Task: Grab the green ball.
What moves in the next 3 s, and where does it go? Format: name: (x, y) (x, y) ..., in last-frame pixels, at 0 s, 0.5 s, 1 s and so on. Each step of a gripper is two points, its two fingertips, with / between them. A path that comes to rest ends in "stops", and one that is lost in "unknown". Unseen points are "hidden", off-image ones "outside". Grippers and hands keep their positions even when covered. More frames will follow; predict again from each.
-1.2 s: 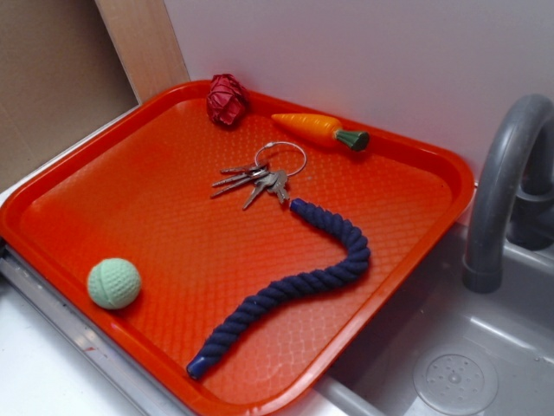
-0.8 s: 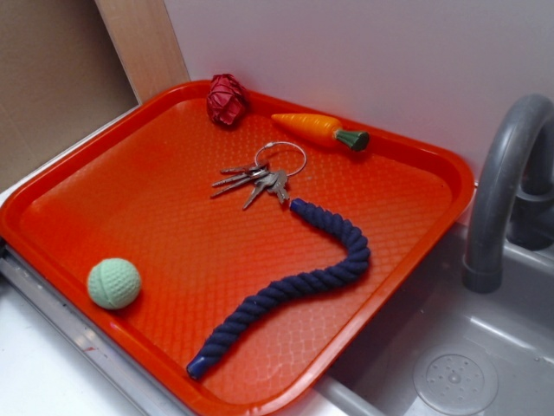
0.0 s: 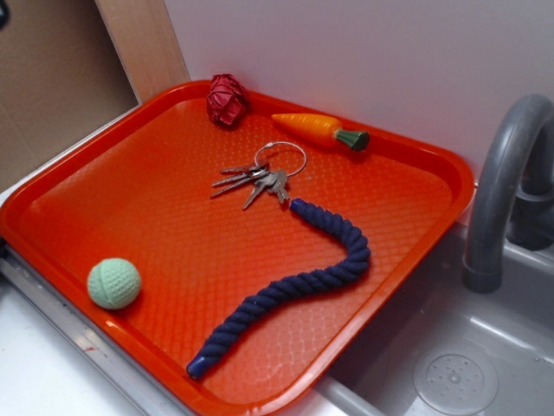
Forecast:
green ball: (114, 283) (114, 283) (114, 283) (112, 285) (104, 270) (84, 209) (54, 125)
black robot gripper: outside (54, 114)/(39, 90) (93, 219)/(77, 182) (111, 301)/(90, 254) (105, 315)/(84, 266) (80, 245)/(65, 206) (48, 154)/(36, 124)

